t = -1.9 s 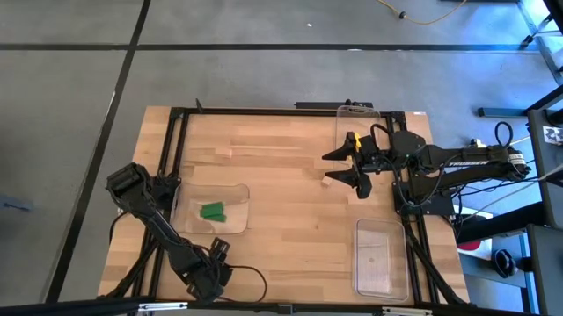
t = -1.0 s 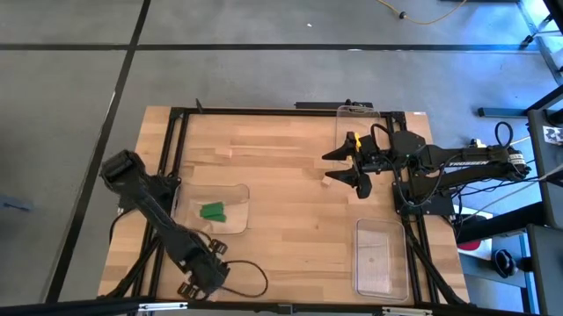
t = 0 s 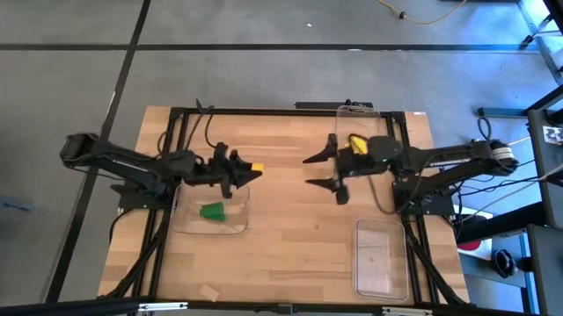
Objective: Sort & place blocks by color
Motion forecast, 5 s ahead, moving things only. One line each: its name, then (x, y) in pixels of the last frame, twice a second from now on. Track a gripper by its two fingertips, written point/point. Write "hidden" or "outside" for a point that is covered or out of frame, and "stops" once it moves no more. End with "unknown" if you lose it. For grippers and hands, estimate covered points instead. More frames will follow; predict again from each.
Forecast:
yellow block: (256, 168) (264, 168) (272, 168) (279, 168) (279, 168) (304, 163) (329, 159) (342, 157) (347, 156) (351, 155) hidden
robot's left gripper: (263, 168)/(262, 172) (277, 168)/(277, 170) (285, 167)/(285, 169) (285, 167)/(285, 169) (285, 167)/(285, 169) (279, 159)/(278, 163) (252, 155)/(252, 166) (248, 151)/(248, 163) (248, 151)/(248, 162) (248, 149)/(249, 160) (247, 146)/(249, 157)
robot's right gripper: (306, 181)/(303, 163) (280, 181)/(280, 162) (275, 181)/(275, 163) (275, 178)/(275, 164) (275, 174)/(275, 164) (292, 170)/(293, 160) (332, 164)/(335, 155) (333, 161)/(335, 153) (335, 153)/(338, 146) (356, 143)/(363, 140) (353, 159)/(359, 157)

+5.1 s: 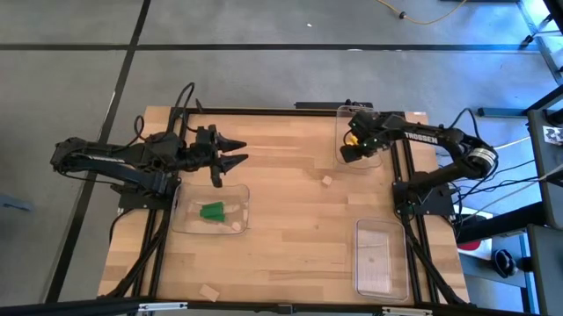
robot's left gripper: (247, 145)/(249, 155) (247, 145)/(249, 155) (247, 144)/(249, 155) (247, 145)/(249, 155) (247, 147)/(249, 157) (247, 147)/(249, 157) (246, 147)/(249, 157) (229, 150)/(226, 160) (227, 149)/(224, 157) (225, 153)/(223, 161) (225, 155)/(223, 160)
robot's right gripper: (353, 159)/(360, 157) (351, 161)/(359, 160) (351, 153)/(362, 149) (330, 161)/(329, 150) (324, 179)/(323, 163) (325, 181)/(323, 164) (325, 181)/(323, 164) (324, 179)/(323, 163) (324, 176)/(323, 161) stops

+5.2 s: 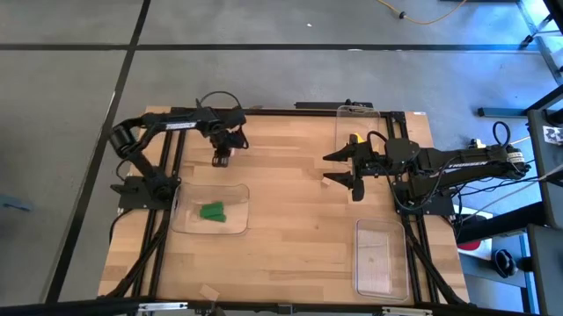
rectangular wooden block: (226, 151) (244, 146) (251, 155) (256, 165) (279, 168) (301, 170) (301, 169) (315, 167) (333, 162) (347, 169) (364, 238)
robot's left gripper: (227, 152)/(227, 157) (255, 132)/(257, 137) (258, 158)/(259, 164) (258, 161)/(259, 167) (291, 169)/(292, 176) (307, 172)/(308, 180) (307, 172)/(308, 179) (296, 162)/(297, 174) (252, 148)/(254, 160) (240, 147)/(241, 159) (240, 146)/(241, 157)
robot's right gripper: (323, 175)/(323, 159) (323, 175)/(323, 159) (323, 174)/(323, 159) (323, 174)/(323, 159) (310, 174)/(310, 160) (299, 178)/(298, 164) (299, 175)/(299, 168) (305, 175)/(305, 167) (339, 166)/(339, 158) (341, 161)/(341, 154) (355, 232)/(352, 228)

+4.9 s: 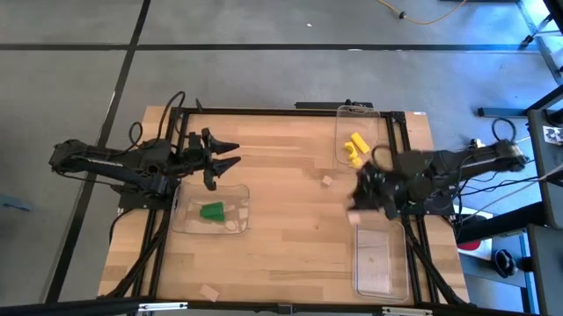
rectangular wooden block: (354, 217) hidden hidden hidden hidden hidden hidden (378, 255) stops
robot's right gripper: (347, 210)/(344, 205) (376, 266)/(378, 261) (371, 254)/(376, 250) (370, 253)/(376, 249) (368, 255)/(377, 247) (369, 256)/(378, 249) (364, 270)/(368, 262) (327, 194)/(328, 183) (320, 172)/(323, 160) (320, 172)/(323, 160) (320, 167)/(326, 158)

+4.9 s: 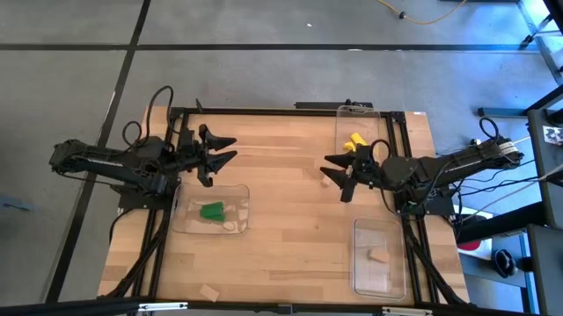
small wooden cube: (326, 181) hidden hidden hidden hidden hidden (261, 161) hidden hidden hidden hidden
robot's right gripper: (320, 168)/(325, 158) (322, 171)/(333, 166) (323, 180)/(335, 179) (325, 181)/(336, 184) (321, 180)/(332, 184) (322, 182)/(332, 184) (329, 183)/(329, 183) (329, 180)/(330, 180) (334, 189)/(334, 189) (326, 194)/(326, 194) (338, 183)/(337, 182)

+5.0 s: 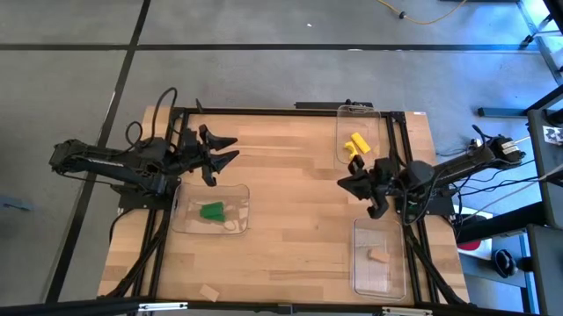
robot's left gripper: (238, 140)/(240, 151) (238, 140)/(240, 151) (238, 140)/(240, 151) (238, 140)/(240, 151) (238, 140)/(240, 151) (242, 142)/(245, 151) (211, 147)/(219, 154) (212, 146)/(222, 153) (215, 153)/(225, 160) stops
robot's right gripper: (338, 183)/(337, 182) (325, 179)/(325, 172) (324, 176)/(325, 160) stops

